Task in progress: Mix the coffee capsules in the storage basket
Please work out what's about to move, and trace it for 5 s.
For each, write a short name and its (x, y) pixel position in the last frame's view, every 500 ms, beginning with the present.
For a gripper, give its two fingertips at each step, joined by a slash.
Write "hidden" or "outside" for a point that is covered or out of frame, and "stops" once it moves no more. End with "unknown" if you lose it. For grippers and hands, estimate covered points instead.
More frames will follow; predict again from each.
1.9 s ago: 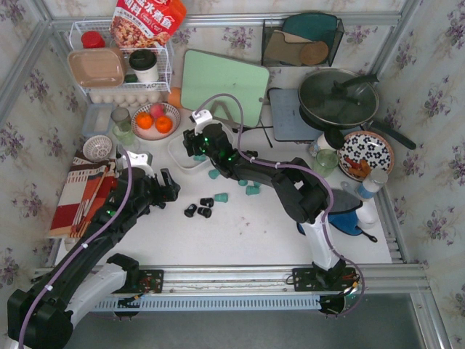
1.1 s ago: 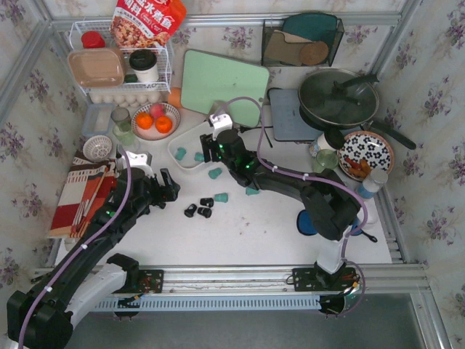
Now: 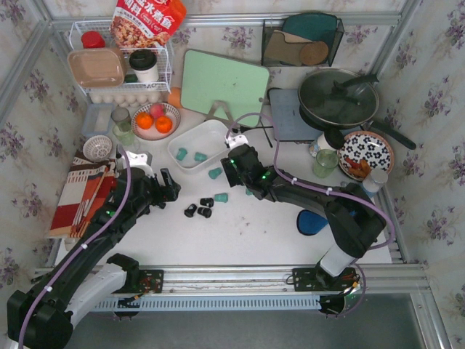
robot's left gripper: (158, 188)/(179, 186) (159, 188)/(180, 186) (159, 189)/(180, 187) (159, 189)/(180, 187) (160, 189)/(181, 187) (159, 188)/(180, 186) (158, 189)/(179, 187) (145, 195)/(169, 187) (125, 217)/(145, 201) (128, 218)/(144, 206) (137, 219)/(149, 210)
robot's right gripper: (232, 174)/(248, 167) (240, 175)/(258, 169) (238, 176)/(254, 171) (238, 176)/(252, 171) (234, 164)/(247, 160) (204, 143)/(220, 138) (208, 142)/(231, 134) (253, 166)/(278, 160) (268, 175)/(294, 172) stops

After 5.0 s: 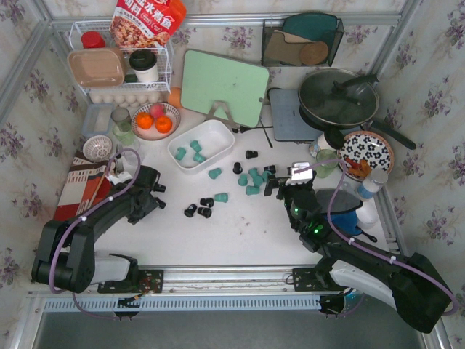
black coffee capsule: hidden hidden (139, 209) (139, 209) (140, 208) (139, 206) hidden hidden (187, 156) stops
robot's left gripper: (137, 219)/(149, 210) (139, 215)/(145, 210) (133, 206)/(143, 198) (128, 213)/(142, 201) (137, 215)/(144, 208) (141, 198)/(148, 192) (174, 148)/(182, 146) (174, 146)/(190, 143) (142, 174)/(157, 168) (123, 203)/(136, 191) (129, 211)/(140, 199)

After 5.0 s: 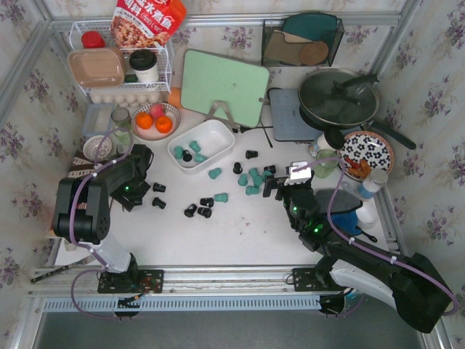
black coffee capsule: (136, 202) (140, 196) (163, 162) (186, 161) hidden (189, 167) stops
teal coffee capsule: (266, 176) (266, 176) (266, 176) (266, 176) (266, 176) (266, 176) hidden hidden hidden hidden (220, 147)
robot's left gripper: (129, 211)/(139, 199) (132, 207)/(137, 201) (151, 169)/(158, 163) (176, 152)/(186, 148) (173, 158)/(193, 155) (156, 171)/(177, 170) stops
robot's right gripper: (266, 174)/(292, 171) (266, 174)/(292, 171) (264, 176)/(290, 172) (259, 178)/(284, 173) (257, 181)/(280, 176) (260, 173)/(281, 175) (262, 170)/(280, 173) (260, 172)/(270, 174) (248, 151)/(256, 152) (210, 130)/(218, 129) (214, 135)/(228, 133)

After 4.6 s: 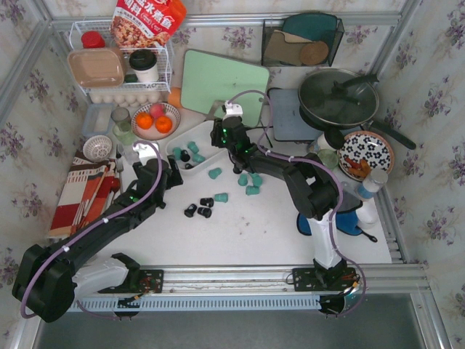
teal coffee capsule: (257, 181) (257, 181) hidden hidden hidden hidden hidden hidden (212, 140) (211, 141) hidden
robot's right gripper: (212, 133)/(220, 132) (221, 141)/(233, 139) (248, 172)/(261, 171) (251, 181)/(261, 180) (241, 160)/(250, 158) (212, 135)/(221, 133) (210, 136)/(227, 131) (230, 161)/(247, 157) (242, 185)/(259, 181) (247, 189)/(257, 187) (227, 162)/(238, 159)

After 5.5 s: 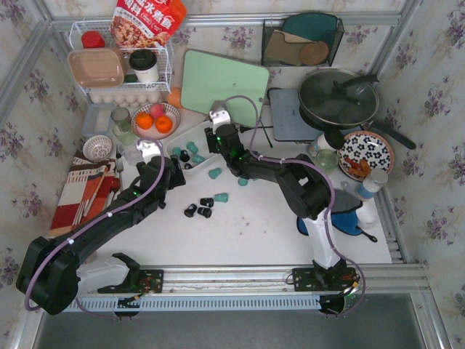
robot's left gripper: (159, 175)/(180, 171) (159, 175)/(180, 171) (159, 175)/(180, 170) (160, 176)/(181, 171) (163, 174)/(184, 171) (153, 176)/(175, 173) (130, 203)/(154, 194) (145, 212)/(164, 201) (150, 213)/(164, 206) (153, 210)/(159, 207) (152, 201)/(159, 197)
robot's right gripper: (209, 138)/(220, 134) (208, 136)/(224, 130) (219, 136)/(236, 131) (247, 150)/(273, 143) (276, 171)/(303, 169) stops

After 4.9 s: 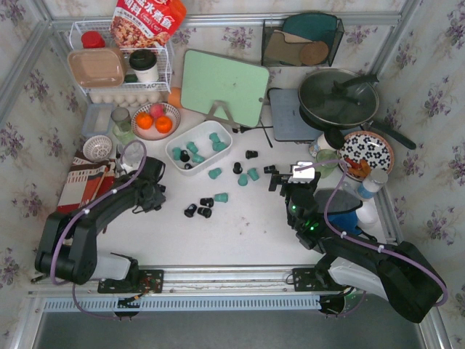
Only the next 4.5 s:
black coffee capsule: (155, 205) hidden hidden (204, 137) stops
robot's left gripper: (154, 207)/(160, 204) (154, 185)/(160, 182) (177, 140)/(185, 138) (189, 138)/(202, 137) (175, 139)/(200, 138) (144, 160)/(170, 154) (141, 180)/(166, 177) (150, 185)/(170, 183) (150, 187)/(168, 185) (154, 188)/(166, 187)

